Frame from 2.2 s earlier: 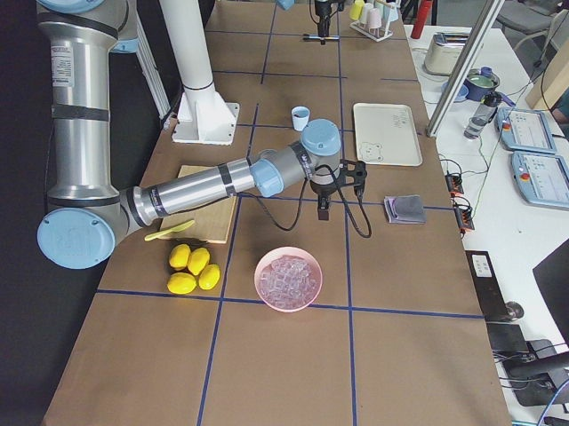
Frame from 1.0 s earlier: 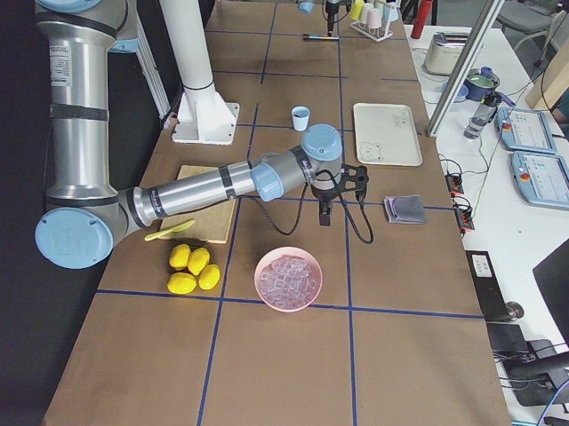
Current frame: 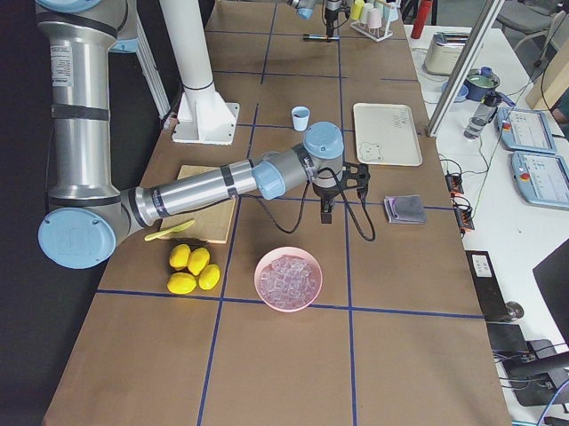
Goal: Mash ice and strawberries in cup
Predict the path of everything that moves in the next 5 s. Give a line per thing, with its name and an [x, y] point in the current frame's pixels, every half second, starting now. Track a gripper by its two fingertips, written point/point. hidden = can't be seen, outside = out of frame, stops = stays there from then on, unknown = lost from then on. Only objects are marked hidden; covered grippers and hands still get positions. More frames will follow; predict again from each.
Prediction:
metal muddler with black tip: [321, 37] [323, 38] [324, 39] [326, 41] [330, 47] [324, 61] [318, 74] [312, 87] [311, 92] [309, 98] [308, 103]
robot's left gripper: [325, 34]/[326, 42] [324, 37]/[325, 42] [326, 42]/[326, 44] [334, 41]/[334, 42] [337, 51]/[336, 52] [318, 76]/[314, 77] [318, 82]/[313, 84] [321, 80]/[316, 83] [315, 89]/[310, 92] [314, 91]/[309, 94] [314, 97]/[310, 100]

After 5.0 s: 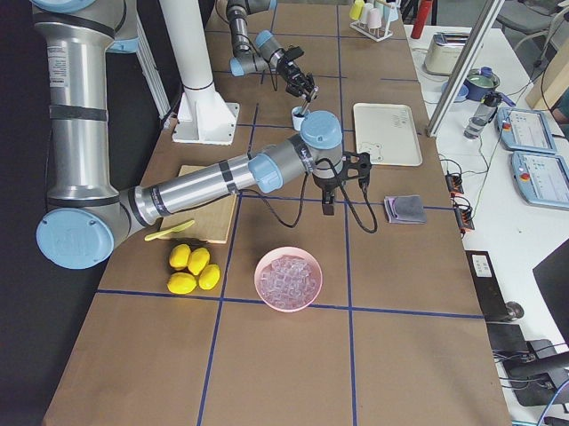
metal muddler with black tip: [308, 103] [307, 99] [309, 93] [318, 84] [324, 66] [329, 47] [331, 36] [326, 36] [322, 36] [320, 36] [317, 36]
robot's left gripper: [314, 98]/[310, 101] [314, 99]/[310, 102] [315, 88]/[310, 91] [326, 77]/[321, 81] [334, 66]/[331, 71] [341, 49]/[339, 54] [336, 32]/[335, 36] [327, 28]/[326, 32] [327, 35]/[327, 38] [323, 37]/[323, 40] [320, 37]/[320, 40]
robot's right gripper: [333, 182]/[331, 210] [333, 182]/[331, 210] [333, 182]/[332, 210] [333, 182]/[331, 210] [332, 186]/[330, 214] [331, 199]/[328, 227] [326, 225]/[327, 253] [324, 234]/[328, 262] stops

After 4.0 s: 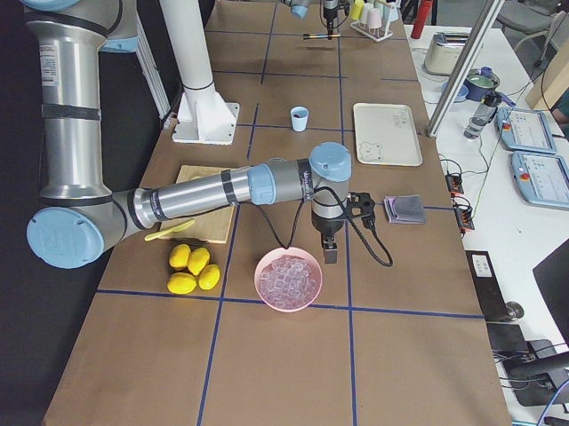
robot's left gripper: [327, 36]/[327, 39] [322, 37]/[323, 40] [320, 37]/[320, 40] [319, 37]/[319, 40] [319, 37]/[319, 40] [319, 36]/[318, 40] [320, 32]/[320, 41] [324, 20]/[324, 27] outside outside outside
robot's right gripper: [325, 233]/[329, 261] [325, 232]/[329, 260] [326, 232]/[330, 260] [326, 232]/[330, 260] [326, 232]/[330, 260] [326, 232]/[330, 260] [326, 232]/[329, 260] [323, 236]/[326, 264] [319, 243]/[322, 272] [314, 256]/[318, 287] [302, 268]/[306, 300]

